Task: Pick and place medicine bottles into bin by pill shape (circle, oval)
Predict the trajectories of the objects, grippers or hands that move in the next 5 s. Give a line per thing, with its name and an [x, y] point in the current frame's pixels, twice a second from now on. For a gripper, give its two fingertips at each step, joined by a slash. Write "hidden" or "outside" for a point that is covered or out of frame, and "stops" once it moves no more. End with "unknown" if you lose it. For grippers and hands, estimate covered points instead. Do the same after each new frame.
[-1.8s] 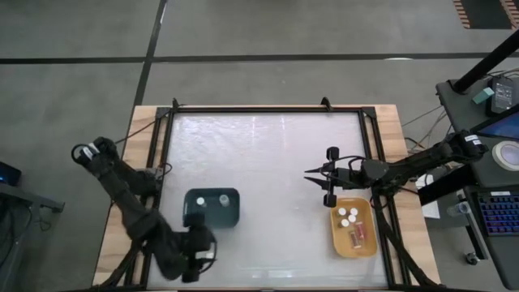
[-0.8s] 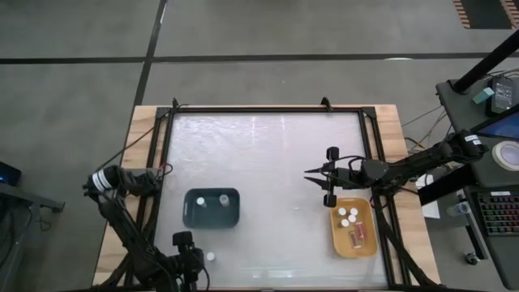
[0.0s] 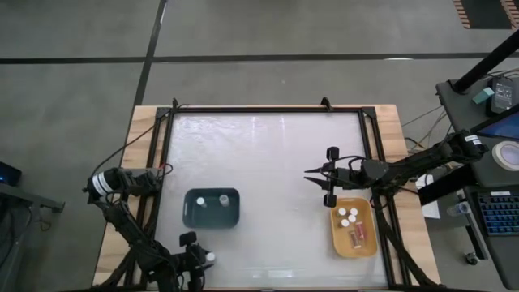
white-capped medicine bottle: [210, 258] [210, 258] [211, 259] [222, 249] [230, 238] [233, 232] [236, 226] [236, 223] stops
robot's left gripper: [211, 255]/[212, 265] [214, 254]/[215, 263] [214, 257]/[215, 262] [224, 251]/[224, 256] [239, 227]/[238, 232] [242, 220]/[241, 225] [241, 219]/[240, 224] [241, 218]/[240, 223] [241, 218]/[240, 223] [244, 216]/[243, 220] [249, 214]/[248, 219]
robot's right gripper: [304, 175]/[305, 172] [304, 175]/[305, 172] [304, 175]/[305, 172] [303, 175]/[303, 171] [294, 183]/[294, 179] [274, 198]/[274, 194] [251, 211]/[251, 208] [244, 219]/[243, 215] [244, 224]/[243, 212] stops

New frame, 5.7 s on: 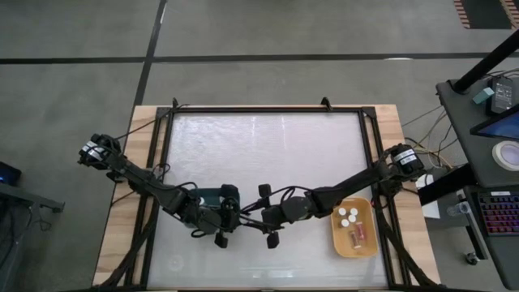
white-capped medicine bottle: [241, 221] [241, 221] [241, 221] [242, 221] [251, 219] [266, 215] [303, 214] [334, 219] [348, 227] [350, 230] hidden
robot's left gripper: [250, 215]/[250, 220] [251, 215]/[250, 220] [251, 216]/[250, 221] [251, 216]/[250, 221] [250, 213]/[248, 224] [245, 211]/[243, 222] [245, 210]/[243, 221] [246, 207]/[244, 218] [248, 199]/[248, 211] stops
robot's right gripper: [243, 221]/[242, 211] [244, 221]/[242, 211] [244, 221]/[243, 212] [244, 220]/[243, 213] [244, 219]/[243, 213] [258, 216]/[257, 210] [301, 210]/[301, 204] [328, 222]/[328, 216] [353, 233]/[353, 227] [349, 241]/[347, 234] [348, 238]/[346, 231]

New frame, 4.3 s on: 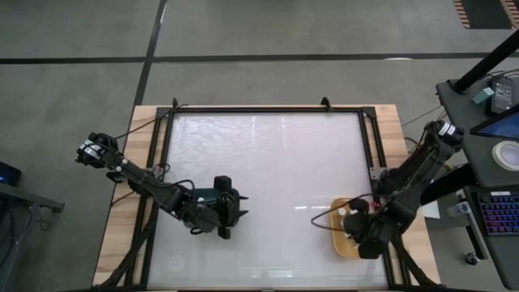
robot's left gripper: [248, 198]/[248, 210] [248, 198]/[248, 209] [248, 198]/[248, 209] [248, 198]/[248, 209] [248, 196]/[248, 208] [242, 192]/[242, 204] [238, 183]/[239, 194] [231, 172]/[233, 183] [223, 165]/[225, 176] [215, 161]/[218, 171] [209, 160]/[212, 170]
robot's right gripper: [350, 240]/[349, 233] [348, 238]/[347, 232] [347, 237]/[345, 229] [344, 241]/[343, 231] [313, 240]/[311, 232] [286, 216]/[285, 212] [290, 192]/[289, 188] [303, 180]/[303, 176] [310, 172]/[310, 168] [317, 167]/[317, 163] [322, 164]/[322, 161]

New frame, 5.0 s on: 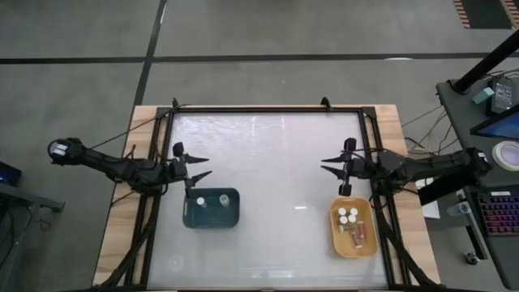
robot's left gripper: [209, 160]/[212, 170] [203, 158]/[205, 168] [202, 159]/[204, 169] [203, 161]/[205, 169] [206, 167]/[206, 168] [208, 170]/[208, 170] stops

